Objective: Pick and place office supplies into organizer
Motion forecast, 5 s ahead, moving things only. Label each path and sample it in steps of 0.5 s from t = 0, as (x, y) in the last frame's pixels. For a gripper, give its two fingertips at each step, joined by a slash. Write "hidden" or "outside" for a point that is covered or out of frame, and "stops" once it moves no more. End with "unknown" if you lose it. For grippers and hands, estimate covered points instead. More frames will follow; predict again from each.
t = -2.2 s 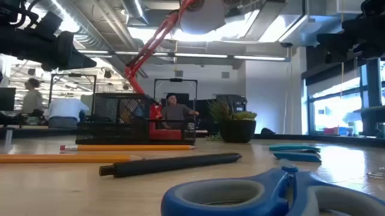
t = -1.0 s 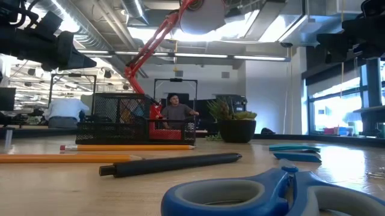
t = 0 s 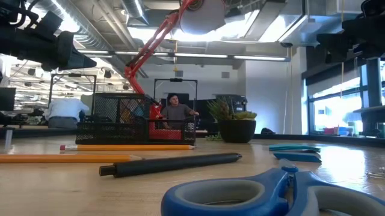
robot's left gripper: (95, 65)/(96, 65) (95, 65)/(96, 65) (95, 65)/(96, 65) (95, 65)/(96, 65) (95, 65)/(96, 65) (95, 65)/(96, 65) (98, 63)/(100, 61) (100, 60)/(101, 55) (100, 59)/(101, 55) (103, 53)/(101, 48) (117, 30)/(109, 23)
robot's right gripper: (347, 14)/(321, 29) (347, 14)/(321, 29) (347, 14)/(321, 29) (347, 15)/(321, 28) (347, 13)/(321, 29) (347, 10)/(321, 31) (345, 13)/(321, 34) (336, 22)/(315, 38) (335, 20)/(315, 31) (335, 26)/(315, 36) (335, 27)/(315, 35)

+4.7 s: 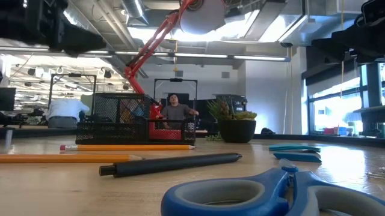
robot's left gripper: (107, 44)/(103, 39) (110, 43)/(101, 38) (100, 50)/(92, 43) (54, 73)/(53, 63) outside outside outside outside outside outside outside

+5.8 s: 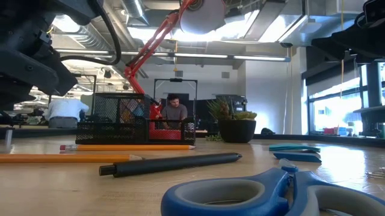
silver paper clip: hidden hidden hidden hidden hidden hidden hidden (91, 110) (97, 112) (102, 113) (101, 112)
robot's left gripper: outside outside outside outside outside outside outside (101, 101)/(112, 99) (112, 104)/(121, 104) (113, 104)/(117, 106) (115, 103)/(115, 107)

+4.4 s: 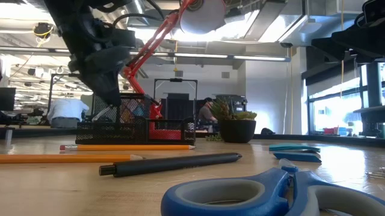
robot's left gripper: (113, 104)/(118, 106) (115, 103)/(115, 107) (114, 104)/(114, 108) (114, 104)/(114, 109) (109, 100)/(109, 98) (112, 88)/(114, 77) (77, 133)/(78, 129) (76, 129)/(76, 128) (79, 129)/(78, 128) (63, 151)/(60, 155) (68, 153)/(64, 157)

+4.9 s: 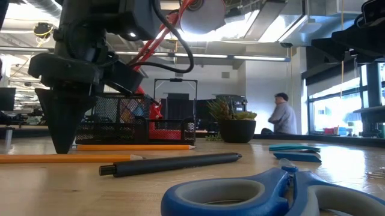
yellow pencil with eraser: (128, 148) (128, 148) (128, 148) (128, 148) (128, 148) (128, 148) (128, 148) (128, 148) (128, 148) (130, 145) (144, 132)
robot's left gripper: (67, 153)/(63, 157) (67, 153)/(63, 157) (71, 153)/(67, 158) (71, 153)/(67, 158) (73, 153)/(71, 157) (73, 153)/(72, 156) (74, 154)/(72, 156) (74, 154)/(73, 156) (71, 158)/(70, 160) (71, 159)/(70, 159) (93, 135)/(93, 135)

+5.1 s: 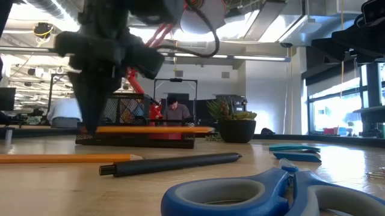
yellow pencil with eraser: (147, 130) (134, 94) (141, 55) (140, 44) (137, 46) (138, 48) (138, 45) (137, 45) (138, 52) (142, 61) (145, 70)
robot's left gripper: (94, 130)/(94, 130) (74, 83)/(73, 83) (88, 50)/(87, 50) (105, 37)/(105, 37) (91, 48)/(91, 48) (103, 53)/(103, 53) (118, 39)/(117, 39) (131, 24)/(130, 24) (139, 29)/(138, 29) (145, 37)/(144, 37) (146, 46)/(145, 46)

